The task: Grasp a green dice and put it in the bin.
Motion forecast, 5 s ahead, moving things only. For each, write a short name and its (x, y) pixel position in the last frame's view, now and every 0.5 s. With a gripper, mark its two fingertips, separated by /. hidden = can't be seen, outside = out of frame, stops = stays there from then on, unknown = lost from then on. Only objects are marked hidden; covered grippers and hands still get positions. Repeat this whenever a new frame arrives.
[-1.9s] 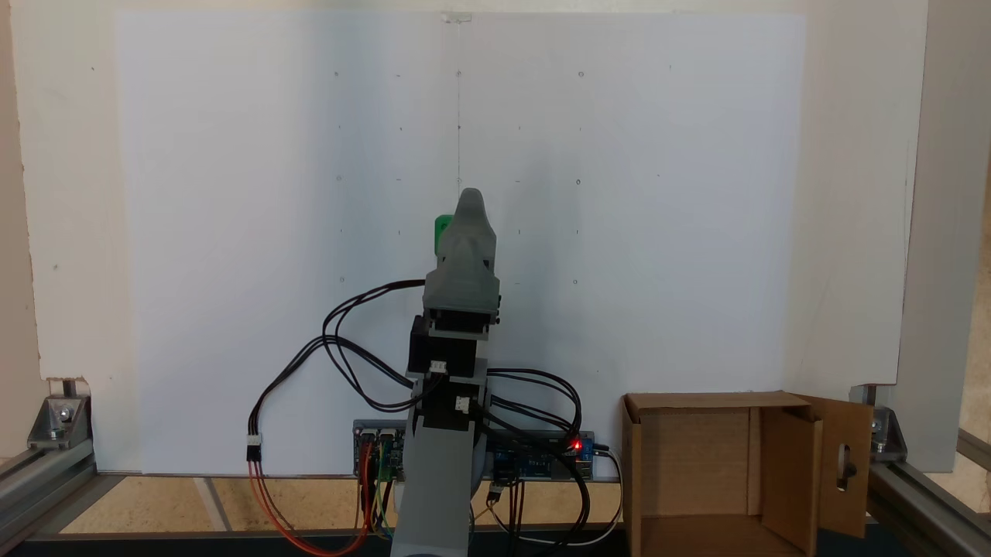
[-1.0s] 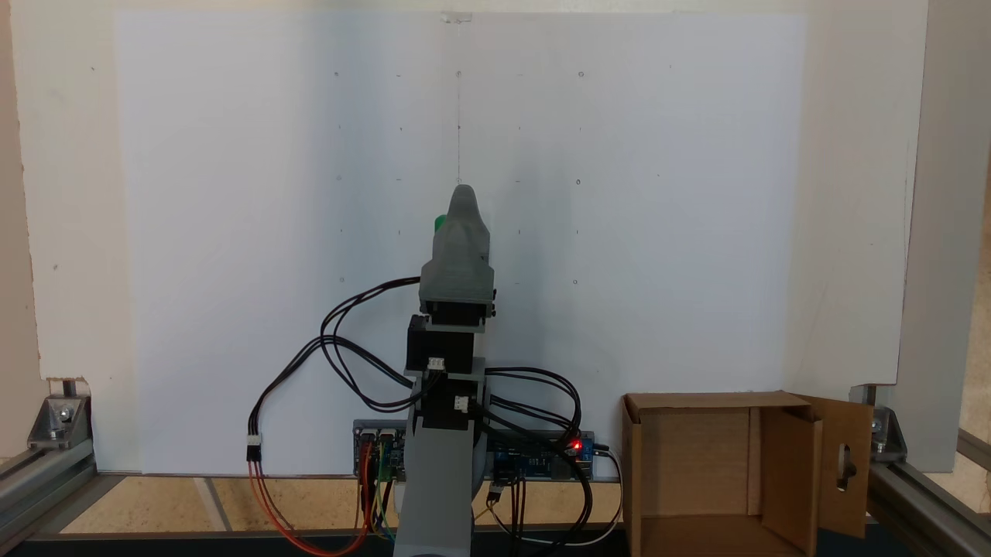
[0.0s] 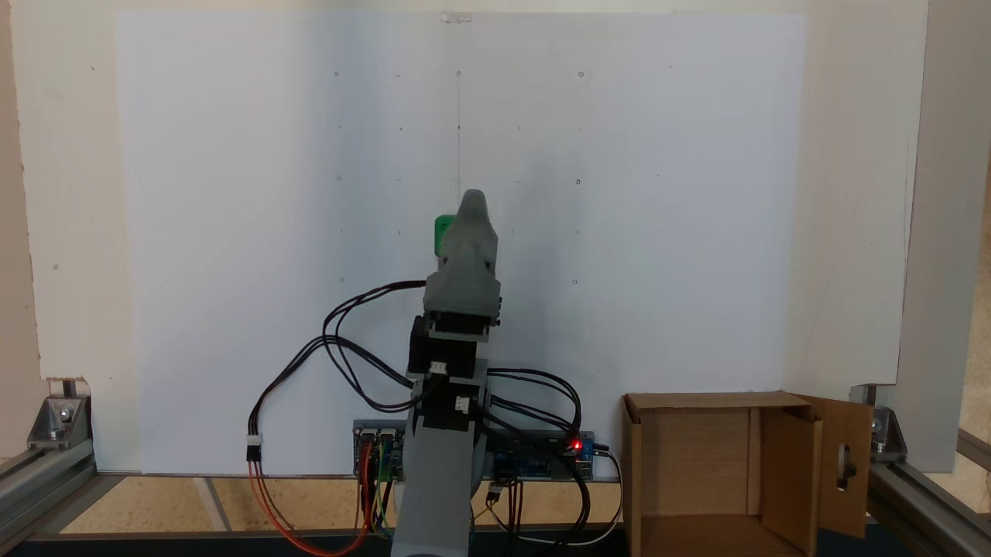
gripper: (466, 261)/(471, 223) (442, 228)/(447, 201) (431, 141)/(437, 137) (451, 151)/(451, 209) (456, 200)/(452, 266) (455, 183)/(451, 247) (455, 199)/(452, 261) (454, 189)/(451, 249) stops

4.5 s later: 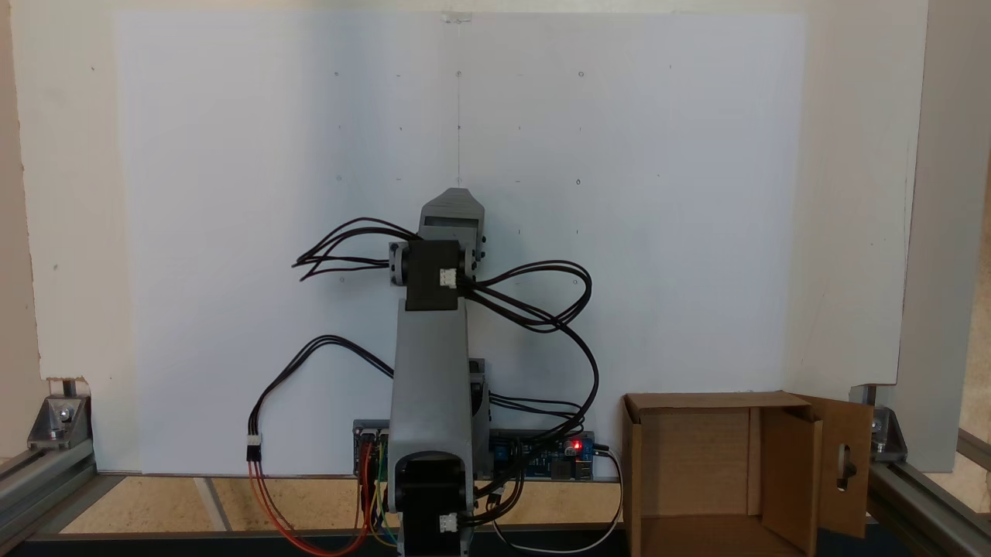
gripper: (455, 188)/(452, 247) (457, 190)/(454, 246) (459, 209)/(457, 237) (472, 165)/(466, 198) (654, 231)/(625, 253) (786, 470)/(747, 465) (804, 474)/(735, 471) (878, 278)/(790, 291) (464, 71)/(459, 124) (466, 134)/(462, 139) (467, 165)/(464, 167)

